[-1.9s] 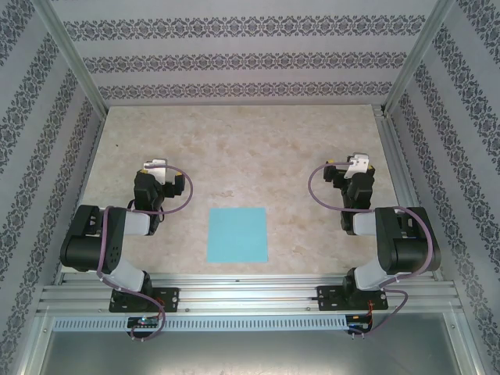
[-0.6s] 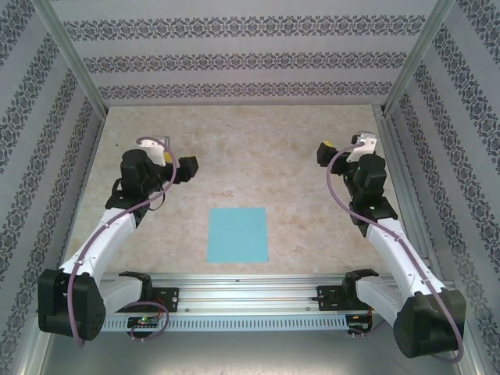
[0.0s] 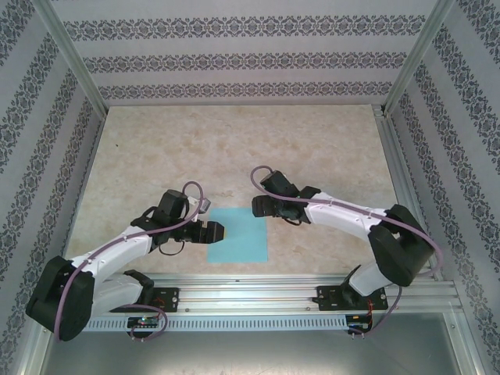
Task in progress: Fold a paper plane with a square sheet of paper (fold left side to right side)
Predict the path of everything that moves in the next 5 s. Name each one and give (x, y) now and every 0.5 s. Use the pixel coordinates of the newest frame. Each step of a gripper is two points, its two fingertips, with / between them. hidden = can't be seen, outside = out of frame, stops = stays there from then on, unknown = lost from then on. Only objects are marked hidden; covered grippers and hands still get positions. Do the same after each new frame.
light blue square paper: (237, 235) (237, 235) (242, 231) (246, 227) (254, 216) (269, 196) (273, 188) (270, 187) (266, 186) (261, 191) (255, 199)
robot's left gripper: (211, 235)/(226, 235) (216, 246)/(230, 245) (217, 249)/(231, 249) (217, 247)/(232, 247) (207, 206)/(222, 206) (221, 185)/(227, 187) (238, 186)/(240, 191) (242, 187)/(243, 192) (242, 191)/(242, 191) (237, 201)/(237, 201) (225, 214)/(225, 214)
robot's right gripper: (258, 207)/(280, 206) (246, 216)/(269, 215) (239, 223)/(261, 221) (240, 222)/(246, 222) (262, 199)/(266, 200) (280, 179)/(281, 179) (272, 179)/(272, 179) (269, 176)/(269, 175) (277, 176)/(279, 176) (293, 188)/(309, 192) (278, 195)/(290, 205)

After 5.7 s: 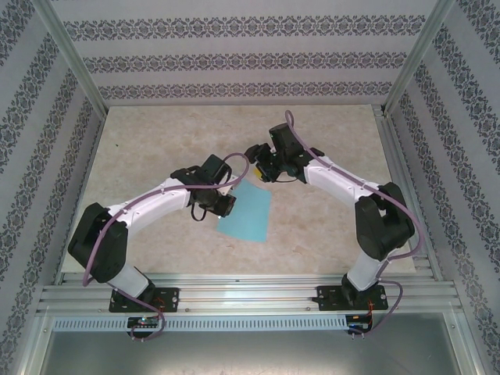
robot's left gripper: (229, 210)/(229, 210) (229, 208)/(229, 208) (228, 208)/(228, 208) (227, 209)/(227, 209) (227, 210)/(227, 210) (223, 209)/(232, 213) (199, 198)/(213, 199) (204, 209)/(220, 207) (219, 208)/(234, 207) (230, 207)/(245, 208) (234, 209)/(247, 210)
robot's right gripper: (244, 160)/(252, 172) (236, 173)/(244, 182) (239, 178)/(244, 184) (239, 178)/(244, 184) (240, 177)/(244, 181) (242, 180)/(242, 180) (234, 181)/(234, 181) (242, 178)/(242, 178) (251, 179)/(251, 179) (257, 178)/(257, 178) (259, 180)/(260, 180)

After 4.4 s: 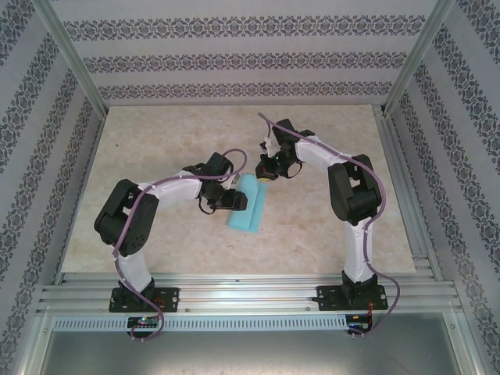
robot's left gripper: (229, 208)/(243, 208) (234, 209)/(247, 210) (233, 206)/(249, 208) (231, 196)/(247, 197) (231, 202)/(245, 202) (234, 206)/(245, 206) stops
robot's right gripper: (257, 179)/(257, 179) (259, 180)/(259, 180) (260, 181)/(260, 181) (261, 181)/(261, 181) (261, 181)/(261, 181) (263, 184)/(263, 184) (265, 185)/(265, 185) (265, 186)/(266, 186) (265, 184)/(271, 185) (278, 179)/(286, 181) (278, 185)/(286, 188)

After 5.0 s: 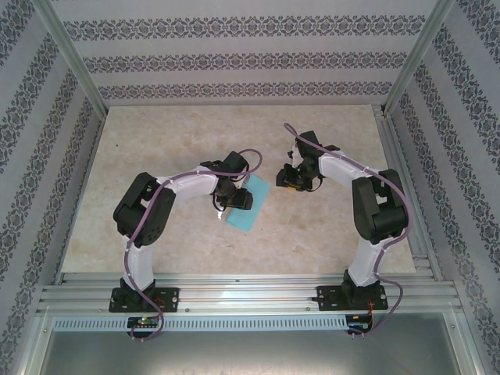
robot's left gripper: (236, 207)/(248, 208) (236, 207)/(247, 208) (236, 207)/(247, 209) (236, 207)/(247, 209) (237, 206)/(249, 209) (239, 187)/(249, 188) (244, 202)/(251, 203) (238, 210)/(245, 210) (237, 212)/(243, 212) stops
robot's right gripper: (278, 185)/(286, 188) (275, 186)/(282, 188) (264, 188)/(266, 189) (261, 195)/(262, 196) (261, 197)/(261, 197) (261, 197)/(261, 197) (261, 197)/(261, 197) (260, 197)/(261, 198) (260, 197)/(261, 197) (256, 191)/(256, 191) (240, 188)/(241, 188)

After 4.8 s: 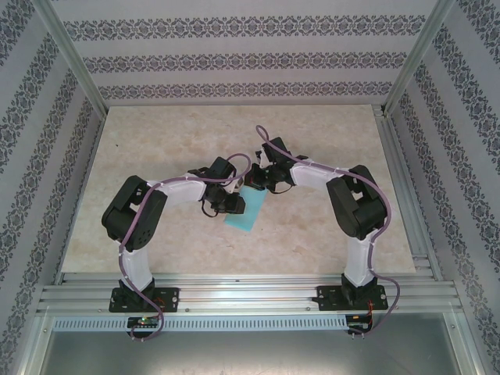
robot's left gripper: (236, 213)/(242, 213) (237, 212)/(242, 213) (236, 213)/(241, 213) (237, 213)/(241, 213) (237, 213)/(241, 213) (237, 212)/(242, 213) (233, 218)/(239, 218) (226, 230)/(232, 231) (227, 208)/(229, 207) (235, 206)/(237, 206) (232, 205)/(235, 205)
robot's right gripper: (244, 185)/(244, 185) (240, 189)/(240, 189) (244, 184)/(244, 184) (254, 174)/(254, 175) (251, 194)/(251, 194) (250, 211)/(250, 211) stops

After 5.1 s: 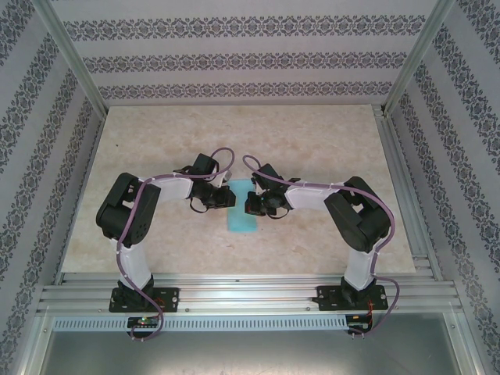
robot's left gripper: (232, 205)/(235, 205) (232, 206)/(235, 206) (233, 206)/(235, 206) (232, 205)/(235, 205) (232, 200)/(235, 200) (233, 196)/(237, 195) (232, 180)/(236, 179) (219, 172)/(224, 172) (234, 190)/(237, 190) (240, 188)/(242, 188) (239, 183)/(241, 183)
robot's right gripper: (247, 212)/(247, 212) (244, 216)/(244, 216) (246, 228)/(246, 228) stops

